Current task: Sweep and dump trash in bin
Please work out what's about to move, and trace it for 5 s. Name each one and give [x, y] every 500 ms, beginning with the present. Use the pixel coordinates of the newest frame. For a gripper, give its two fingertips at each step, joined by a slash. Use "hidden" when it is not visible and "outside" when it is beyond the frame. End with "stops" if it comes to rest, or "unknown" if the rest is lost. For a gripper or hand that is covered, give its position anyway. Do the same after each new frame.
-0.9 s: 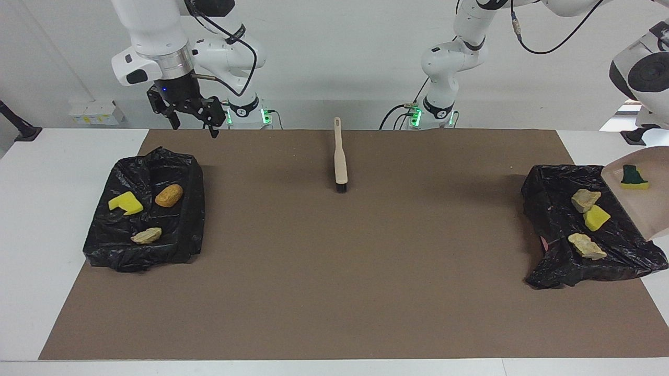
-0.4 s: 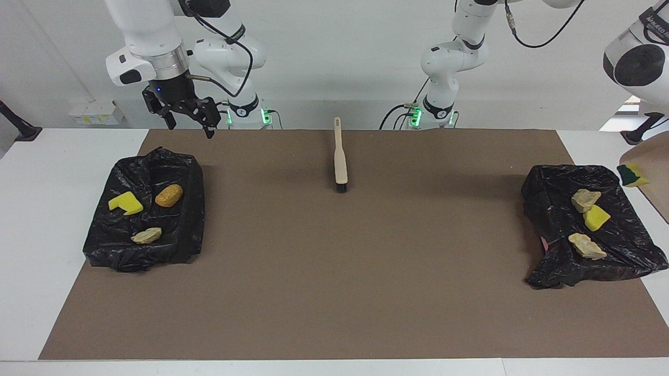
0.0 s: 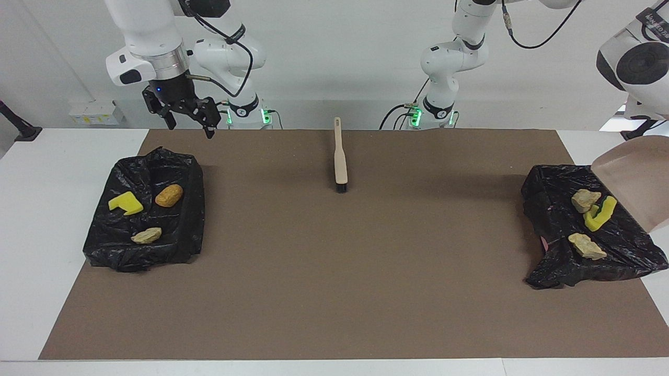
beige dustpan: [643, 176] [580, 188] [514, 200] [454, 207] [426, 208] [354, 224] [348, 242] stops
robot's left gripper: outside [627, 146]/[638, 154] [537, 154]/[548, 160] [455, 158]/[466, 161] [386, 169]/[396, 171] [349, 187]/[358, 189] [344, 199]/[364, 201] [383, 210]/[412, 209] [444, 214]/[475, 217] [493, 186]/[526, 187] [513, 160]/[545, 159]

